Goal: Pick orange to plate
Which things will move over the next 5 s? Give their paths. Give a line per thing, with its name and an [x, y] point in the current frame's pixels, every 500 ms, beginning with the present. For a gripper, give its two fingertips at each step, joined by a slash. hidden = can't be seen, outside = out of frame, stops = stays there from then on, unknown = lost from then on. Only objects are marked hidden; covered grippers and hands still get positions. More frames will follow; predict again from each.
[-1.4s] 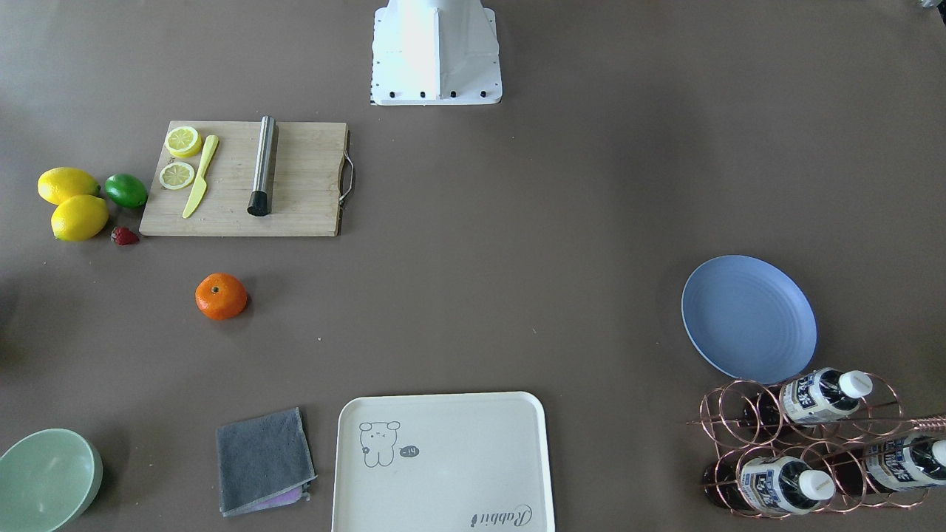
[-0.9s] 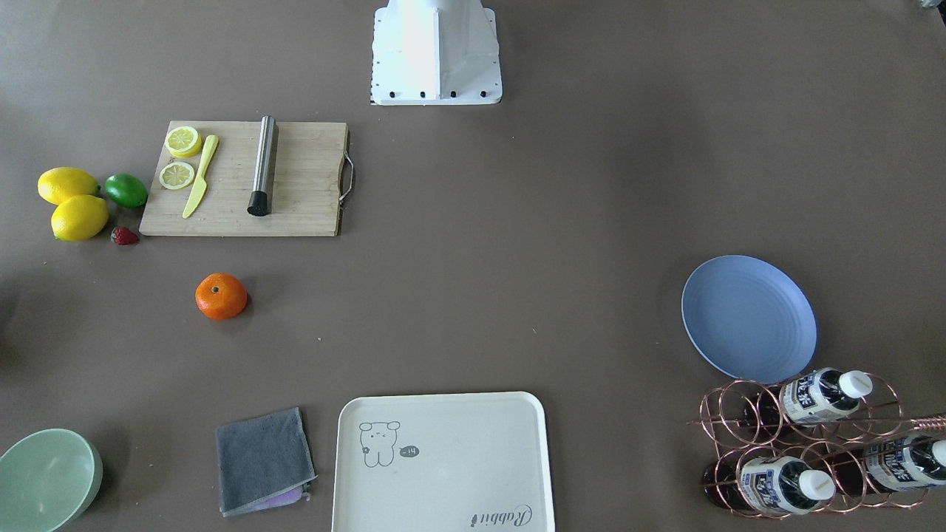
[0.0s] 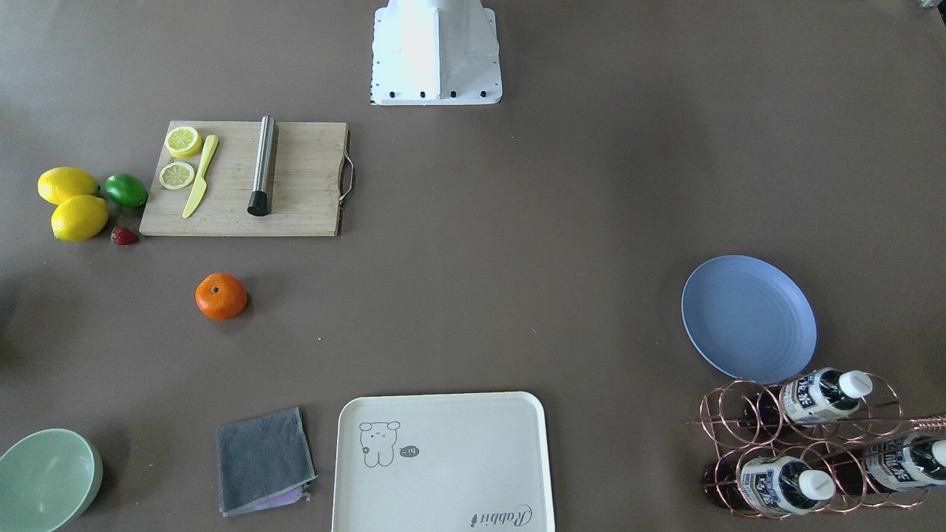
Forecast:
robot's right gripper: outside outside outside outside outside outside outside outside [69, 253]/[4, 257] [201, 258]/[145, 260] [238, 275]/[183, 277]

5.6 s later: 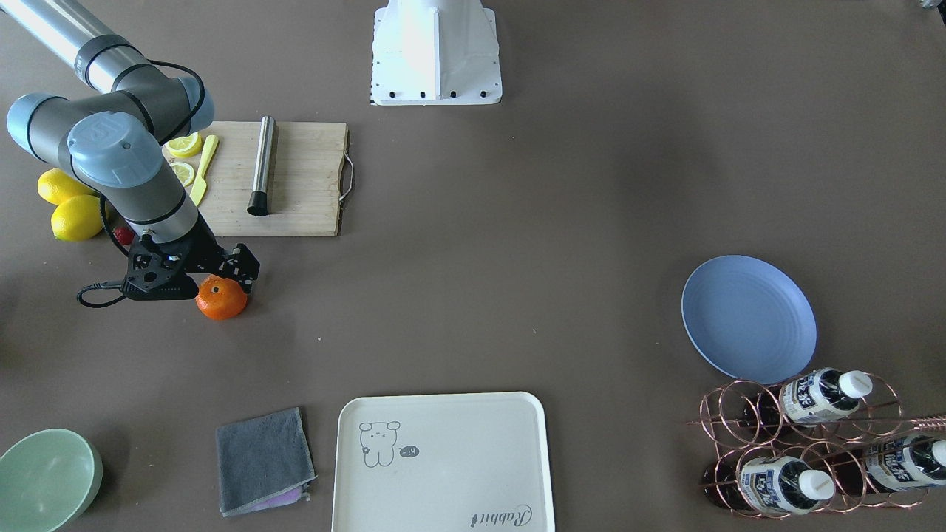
orange: [222, 296] [227, 300] [232, 304] [254, 293] [279, 272] [294, 259] [308, 246] [312, 243] stops
blue plate: [748, 319] [748, 319] [748, 319] [748, 319] [748, 319] [748, 319] [748, 319] [744, 315] [738, 308] [729, 303] [683, 291]
robot's left gripper: outside outside outside outside outside/[942, 217] [887, 280]/[841, 271] [834, 304]/[787, 294] [823, 313]/[779, 304] [800, 315]/[775, 310] [799, 318]/[796, 318] [774, 301]/[772, 301]
robot's right gripper: [247, 289]/[193, 290] [254, 292]/[201, 292] [255, 303]/[213, 301] [276, 307]/[231, 306] [304, 271]/[256, 270] [331, 247]/[284, 247] [338, 240]/[291, 241] stops

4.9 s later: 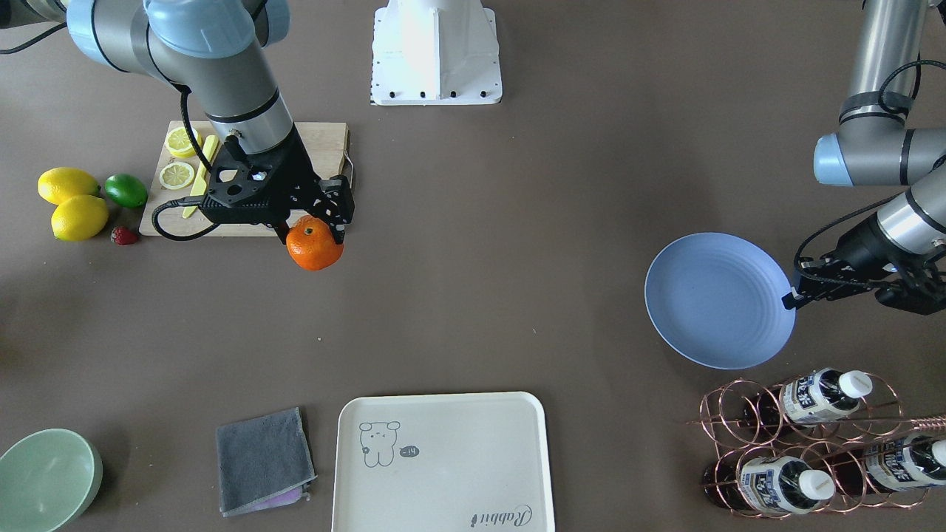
orange: [315, 242] [316, 239] [316, 235] [333, 230] [350, 225] [393, 229] [422, 237] [433, 244] stops
blue plate: [720, 300] [590, 268] [460, 236] [447, 240] [434, 244] stops
robot's left gripper: [787, 309]/[785, 308] [698, 276]/[696, 276] [530, 237]/[528, 237] [496, 228]/[494, 228] [507, 236]/[485, 235] [555, 238]/[511, 237] [618, 240]/[574, 238] [634, 241]/[590, 239] [640, 241]/[596, 238] [726, 245]/[678, 233] [890, 228]/[836, 212]
robot's right gripper: [338, 242]/[291, 242] [339, 238]/[292, 239] [340, 235]/[293, 236] [342, 233]/[295, 235] [367, 225]/[321, 227] [416, 224]/[373, 227] [450, 239]/[410, 242] [456, 242]/[411, 245] [456, 244]/[404, 249] [443, 252]/[386, 257] [367, 271]/[309, 275]

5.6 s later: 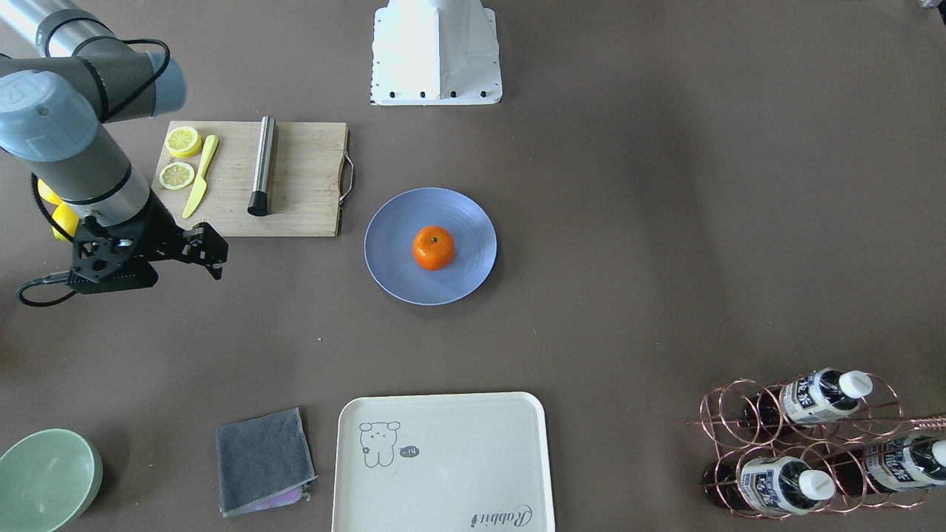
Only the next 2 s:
robot's right gripper: [219, 275]/[158, 281] [54, 262]/outside outside outside outside

